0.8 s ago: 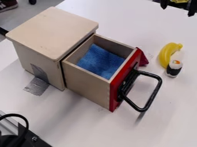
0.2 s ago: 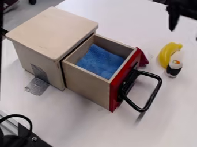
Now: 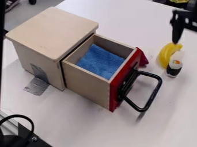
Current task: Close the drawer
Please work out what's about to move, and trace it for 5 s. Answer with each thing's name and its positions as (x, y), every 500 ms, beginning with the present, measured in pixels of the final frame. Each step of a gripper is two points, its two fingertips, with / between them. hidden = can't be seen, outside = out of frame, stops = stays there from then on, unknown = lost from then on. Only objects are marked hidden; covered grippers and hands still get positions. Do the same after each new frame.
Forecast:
red-fronted wooden drawer: (105, 72) (105, 72) (105, 72) (105, 72) (105, 72) (103, 71) (91, 66) (83, 62) (82, 59) (80, 56) (74, 55)
black robot gripper: (175, 44)/(196, 53) (163, 61)/(188, 72) (152, 78)/(178, 92) (142, 89)/(169, 103) (134, 98)/(160, 111) (137, 101)/(150, 108) (129, 94)/(138, 98) (122, 88)/(130, 92) (122, 83)/(129, 86) (121, 79)/(129, 82) (112, 78)/(119, 80)

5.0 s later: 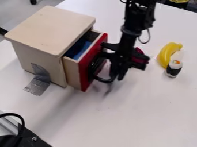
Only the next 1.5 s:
red-fronted wooden drawer: (74, 55) (61, 51) (59, 50) (58, 50)
black robot gripper: (112, 78)/(119, 80) (96, 76)/(104, 79) (93, 75)/(100, 78) (86, 79)/(100, 82)

